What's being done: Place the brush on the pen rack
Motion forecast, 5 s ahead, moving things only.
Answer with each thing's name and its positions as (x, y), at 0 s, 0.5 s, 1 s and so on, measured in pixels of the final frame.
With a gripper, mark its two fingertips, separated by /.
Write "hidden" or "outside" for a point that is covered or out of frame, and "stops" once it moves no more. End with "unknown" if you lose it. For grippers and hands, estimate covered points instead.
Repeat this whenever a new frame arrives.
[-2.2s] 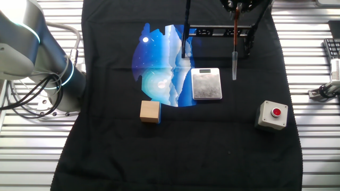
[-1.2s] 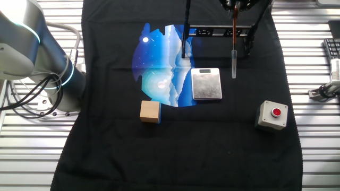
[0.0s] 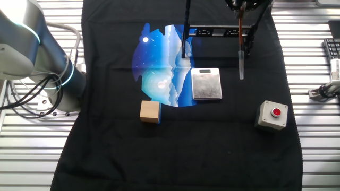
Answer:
brown calligraphy brush with clear cap: (241, 40) (243, 41) (243, 43) (242, 42) (243, 40) (244, 41) (246, 41) (247, 40) (247, 41) (249, 41) (250, 41)

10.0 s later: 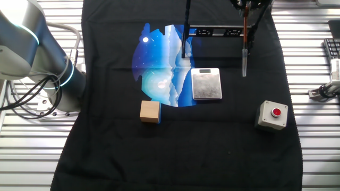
brown calligraphy brush with clear cap: (245, 39) (244, 38) (244, 38) (243, 38) (243, 39) (244, 40) (244, 40) (244, 41) (241, 41) (239, 41) (236, 40)
black robot gripper: (242, 14)/(248, 14) (242, 14)/(248, 14) (242, 13)/(248, 14) (242, 14)/(248, 15) (242, 15)/(248, 15) (242, 15)/(248, 16) (243, 16)/(249, 16) (243, 16)/(249, 16) (240, 16)/(246, 17) (237, 16)/(243, 17) (235, 15)/(241, 16)

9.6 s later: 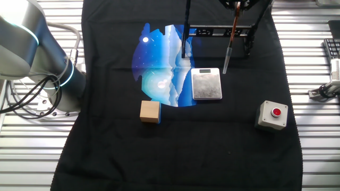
brown calligraphy brush with clear cap: (232, 38) (232, 38) (232, 39) (232, 39) (232, 39) (231, 25) (225, 21) stops
black robot gripper: (234, 14)/(240, 15) (233, 15)/(239, 15) (233, 16)/(239, 16) (233, 16)/(239, 16) (233, 16)/(240, 16) (226, 15)/(245, 16) (220, 13)/(252, 15) (222, 17)/(252, 20) (225, 25)/(251, 29) (228, 44)/(247, 50) (224, 53)/(243, 59)

